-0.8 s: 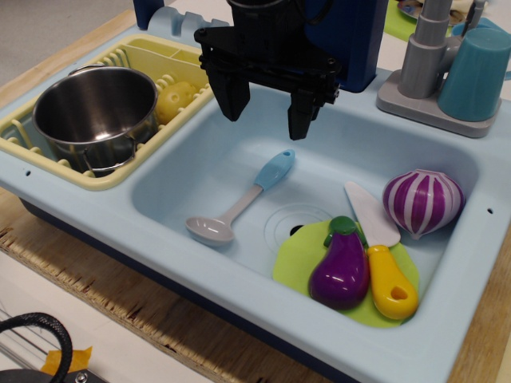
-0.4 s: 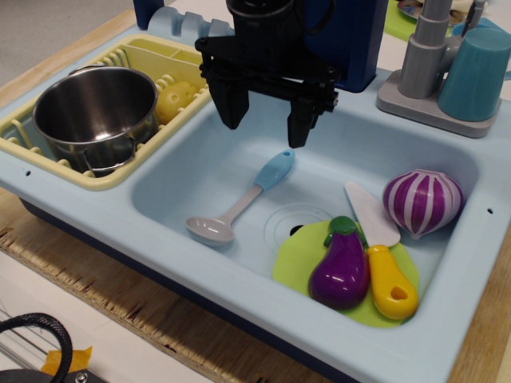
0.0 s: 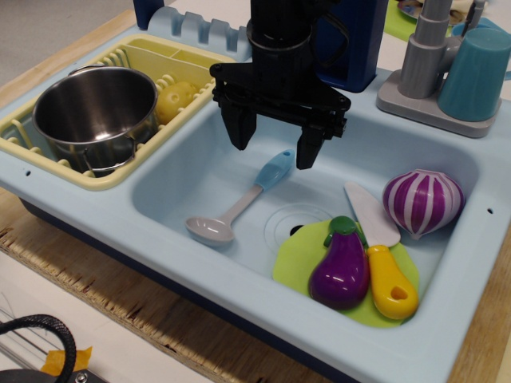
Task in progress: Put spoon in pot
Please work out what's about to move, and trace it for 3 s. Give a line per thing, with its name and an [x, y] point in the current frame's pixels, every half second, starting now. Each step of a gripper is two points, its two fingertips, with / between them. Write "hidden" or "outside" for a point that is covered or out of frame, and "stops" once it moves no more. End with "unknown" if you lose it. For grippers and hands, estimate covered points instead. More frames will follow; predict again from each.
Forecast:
grey spoon with blue handle: [240, 201] [240, 201] [240, 201] [244, 209] [241, 185] [214, 115] [171, 89]
black robot gripper: [241, 148]/[303, 168] [250, 156]/[301, 172] [259, 164]/[299, 177] [265, 173]/[296, 184] [262, 145]/[290, 157] [241, 71]/[271, 84] [204, 42]/[232, 56]

